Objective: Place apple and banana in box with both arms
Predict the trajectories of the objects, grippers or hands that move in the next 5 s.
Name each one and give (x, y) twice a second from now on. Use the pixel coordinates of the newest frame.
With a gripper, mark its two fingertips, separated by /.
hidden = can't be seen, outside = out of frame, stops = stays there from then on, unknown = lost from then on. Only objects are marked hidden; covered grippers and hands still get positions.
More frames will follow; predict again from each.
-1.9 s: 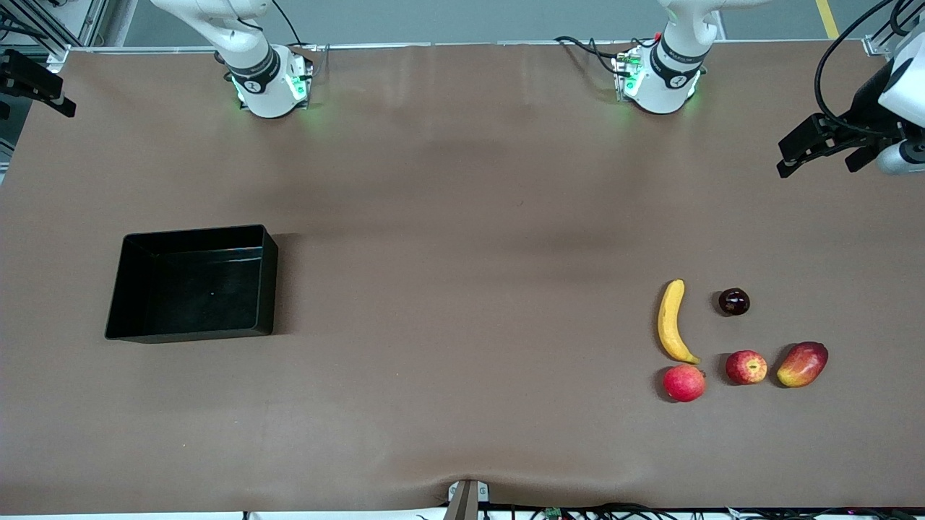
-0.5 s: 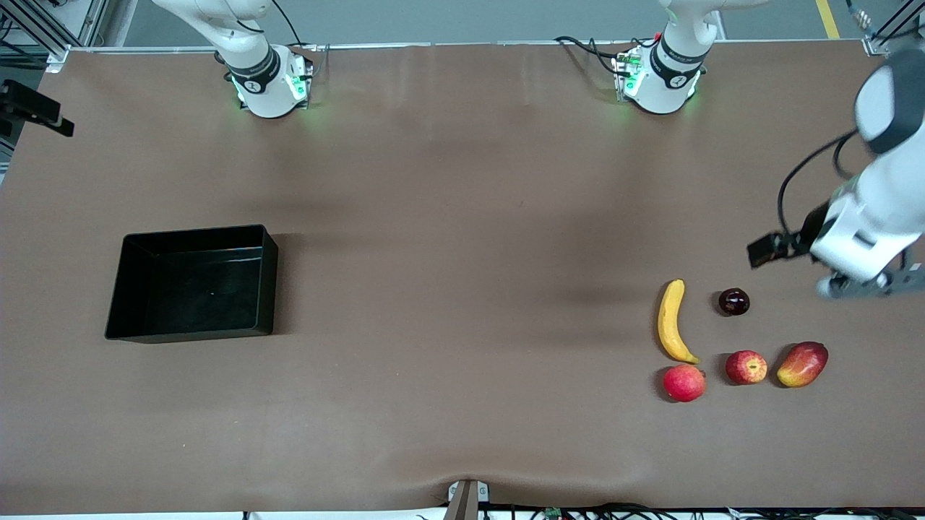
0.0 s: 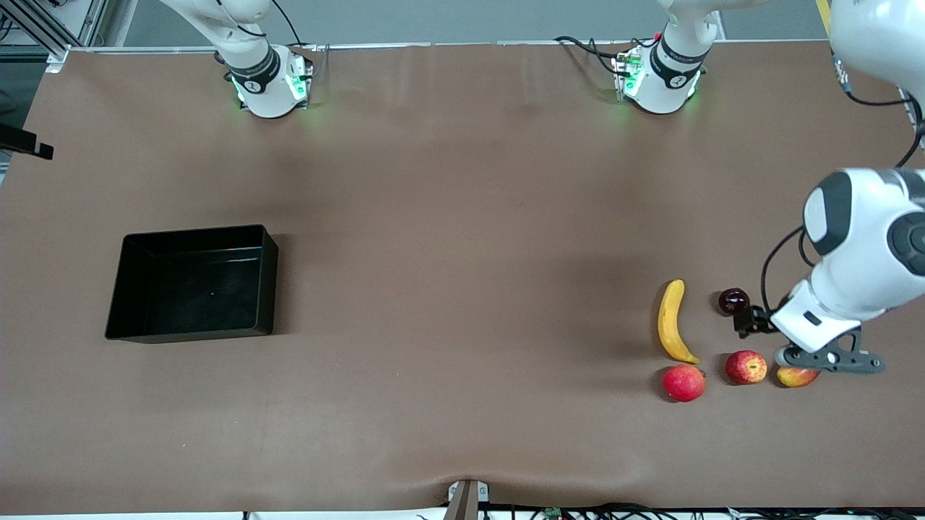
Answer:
black box: (192, 283) (192, 283) (192, 283) (191, 282) (202, 272) (246, 255) (322, 262) (418, 277) (480, 280) (494, 282) (494, 282)
red-yellow apple: (746, 367) (746, 367) (746, 367) (746, 367) (752, 366) (765, 351) (735, 307) (664, 285) (613, 276) (577, 279) hidden
robot's left gripper: (743, 336)/(796, 341) (745, 360)/(792, 371) (730, 360)/(772, 371) (727, 366)/(764, 378) (736, 372)/(766, 382) (761, 357)/(795, 367) (721, 304)/(757, 310) (648, 285)/(682, 287) (593, 276)/(625, 277) (547, 279)/(576, 280) (519, 274)/(546, 275)
robot's right gripper: (0, 152)/(51, 155) (52, 237)/(94, 238) (76, 275)/(114, 271) (110, 270)/(127, 268) (131, 264)/(133, 264) (165, 249)/(166, 249) (241, 248)/(243, 248) (346, 247)/(349, 247) (415, 250)/(417, 250) (422, 257)/(437, 259) (323, 256)/(368, 265)

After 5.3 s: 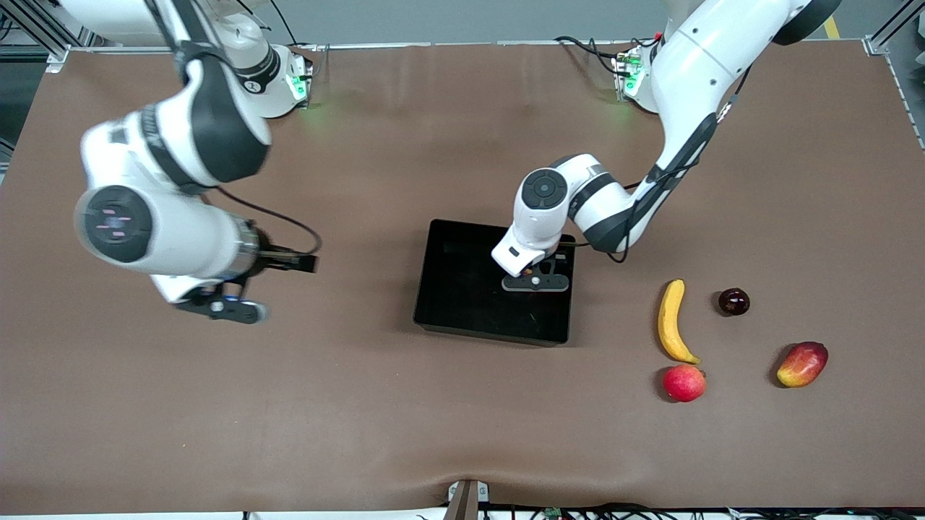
yellow banana: (672, 322) hidden hidden hidden hidden (672, 322) (682, 321) (676, 313) (626, 294) (560, 280) (507, 274)
robot's left gripper: (515, 274)/(541, 275) (505, 272)/(538, 272) (538, 296)/(583, 294) (637, 328)/(685, 334) (654, 328)/(695, 331) (655, 321)/(685, 323) (666, 321)/(680, 322) (672, 314)/(689, 316) (611, 290)/(629, 291) (532, 269)/(548, 270) (489, 270)/(505, 271)
robot's right gripper: (260, 255)/(309, 264) (136, 252)/(189, 258) (8, 159)/(68, 170) (34, 123)/(94, 127) (27, 125)/(90, 128) (21, 126)/(83, 129) (19, 129)/(82, 132) stops

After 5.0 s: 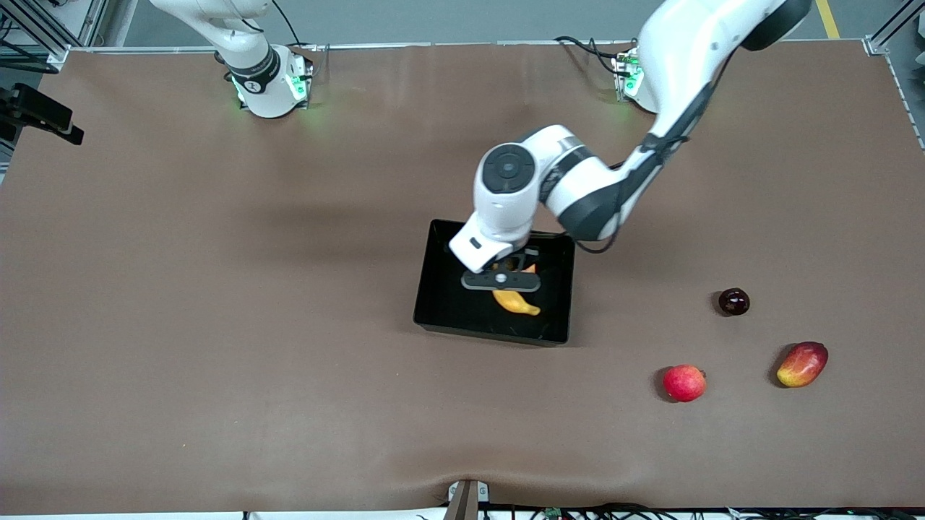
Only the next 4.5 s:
yellow banana: (507, 274) (478, 279) stops
robot's left gripper: (489, 270)/(505, 271) (463, 276)/(477, 278) (461, 282)/(474, 283) (456, 290)/(484, 292) (539, 308)/(589, 301) (650, 300)/(704, 281) (712, 261)/(772, 244) (749, 234)/(813, 221) (784, 194)/(849, 187) (773, 176)/(837, 171)

